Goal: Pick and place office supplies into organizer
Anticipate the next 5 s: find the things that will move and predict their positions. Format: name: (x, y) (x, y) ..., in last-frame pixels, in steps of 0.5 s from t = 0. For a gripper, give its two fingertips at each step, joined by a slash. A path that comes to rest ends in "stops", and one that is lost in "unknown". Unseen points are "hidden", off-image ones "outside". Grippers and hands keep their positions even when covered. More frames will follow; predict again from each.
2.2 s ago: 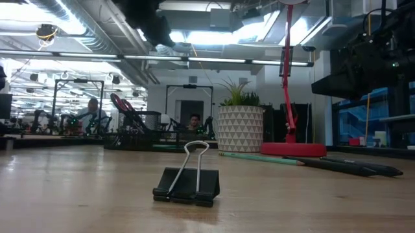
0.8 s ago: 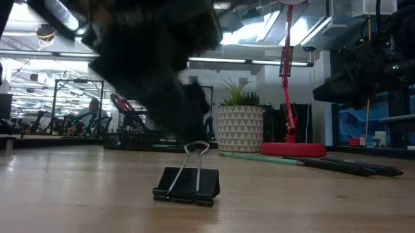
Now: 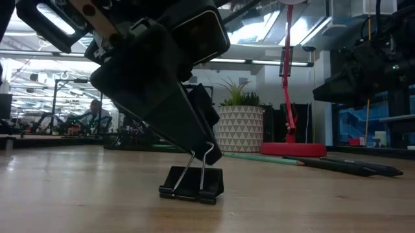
black binder clip: (192, 181) (186, 179) (169, 85) (146, 65) (147, 95) (141, 115) (136, 132) (135, 134) (130, 138) stops
robot's left gripper: (213, 155)/(199, 143) (205, 141)/(205, 141) (175, 73)/(175, 73) (151, 57)/(151, 57) (152, 86)/(152, 86) (145, 113)/(145, 113) (140, 122)/(140, 122) (140, 122)/(140, 122) (147, 112)/(147, 113) (156, 69)/(153, 67) (109, 46)/(102, 41)

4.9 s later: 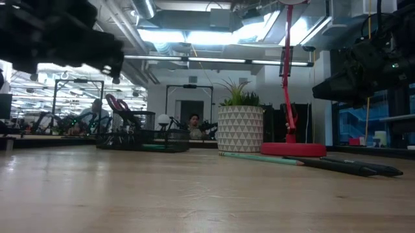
robot's left gripper: (124, 44)/(118, 40) (82, 35)/(72, 30) (111, 65)/(106, 62) (126, 67)/(123, 65) (125, 65)/(124, 64) (121, 55)/(121, 55) stops
robot's right gripper: (312, 93)/(313, 97) (313, 93)/(313, 98) (312, 90)/(313, 98) (312, 89)/(313, 97) (312, 89)/(313, 97) (311, 85)/(312, 93) (303, 76)/(305, 83) (308, 115)/(315, 122) (323, 152)/(335, 155) (316, 150)/(327, 154) (312, 149)/(328, 154)

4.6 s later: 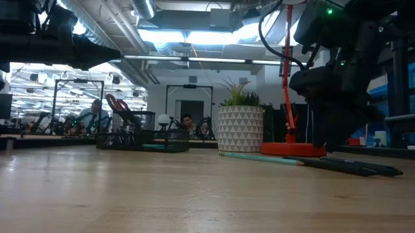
black pen with white label: (363, 166) (363, 166) (363, 166) (363, 166) (363, 166) (363, 166) (353, 165) (352, 165) (358, 166) (371, 166) (379, 165)
robot's right gripper: (316, 150)/(327, 154) (310, 148)/(328, 154) (307, 147)/(326, 154) (314, 153)/(335, 159) (317, 164)/(339, 168) (321, 167)/(344, 170) (324, 168)/(339, 170) (329, 170)/(344, 173) (336, 174)/(350, 175) (348, 176)/(356, 176) (352, 177)/(357, 176)

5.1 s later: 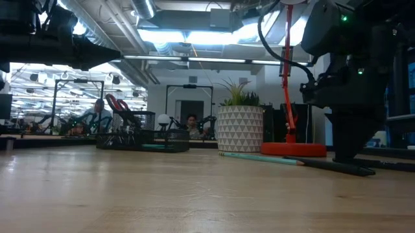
black pen with white label: (379, 165) (379, 164) (379, 164) (375, 161) (339, 142) (266, 93) (197, 44) (160, 43) (134, 41) stops
robot's left gripper: (120, 56)/(120, 55) (120, 56)/(120, 55) (120, 56)/(120, 55) (120, 56)/(120, 55) (120, 56)/(120, 55) (120, 56)/(120, 55) (117, 50)/(113, 46) (121, 41)/(112, 33) (127, 40)/(119, 32) (136, 37)/(130, 29) (142, 37)/(139, 33)
robot's right gripper: (352, 177)/(356, 176) (350, 177)/(351, 175) (352, 177)/(353, 176) (347, 175)/(348, 174) (305, 143)/(306, 143) (225, 73)/(226, 74) (187, 11)/(188, 14) (146, 9)/(148, 11) (125, 5)/(127, 7) stops

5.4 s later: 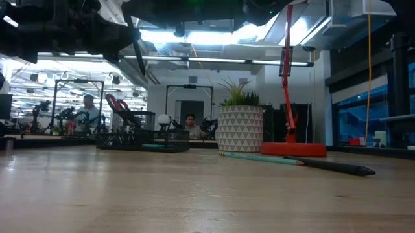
black pen with white label: (136, 41) (136, 41) (137, 40) (133, 58) (135, 79) (138, 97) (136, 106) (135, 123) stops
robot's left gripper: (141, 35)/(140, 34) (141, 35)/(140, 34) (142, 35)/(141, 34) (138, 54)/(138, 54) (137, 77)/(138, 76) (141, 96)/(142, 95) (138, 105)/(139, 104) (138, 107)/(140, 107) (142, 87)/(145, 85) (149, 69)/(149, 66) (147, 66)/(144, 62)
robot's right gripper: (124, 5)/(127, 7) (122, 10)/(128, 17) (149, 9)/(156, 22) (207, 11)/(209, 28) (218, 21)/(220, 37) (219, 27)/(220, 42) (219, 28)/(221, 42) (219, 28)/(221, 43) (222, 35)/(223, 49) (230, 29)/(227, 48) (258, 97)/(266, 109)

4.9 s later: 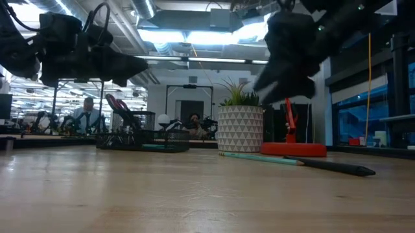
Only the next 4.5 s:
black pen: (333, 166) (333, 166) (333, 166) (332, 166) (331, 166) (342, 165) (311, 148) (229, 102) (171, 61) (160, 50)
green pencil: (261, 159) (261, 159) (261, 159) (261, 159) (261, 159) (261, 159) (242, 159) (200, 159) (154, 160) (121, 161)
robot's left gripper: (147, 66)/(144, 62) (146, 61)/(141, 57) (146, 61)/(141, 57) (146, 63)/(141, 60) (146, 64)/(141, 61) (146, 64)/(141, 61) (146, 64)/(141, 61) (149, 71)/(145, 68) (146, 82)/(142, 79) (118, 79)/(107, 72)
robot's right gripper: (253, 89)/(260, 103) (278, 117)/(287, 125) (281, 142)/(292, 143) (281, 156)/(293, 156) (288, 169)/(301, 168) (293, 170)/(299, 170) (285, 162)/(287, 162) (201, 87)/(203, 88) (156, 33)/(158, 34) (157, 30)/(159, 32)

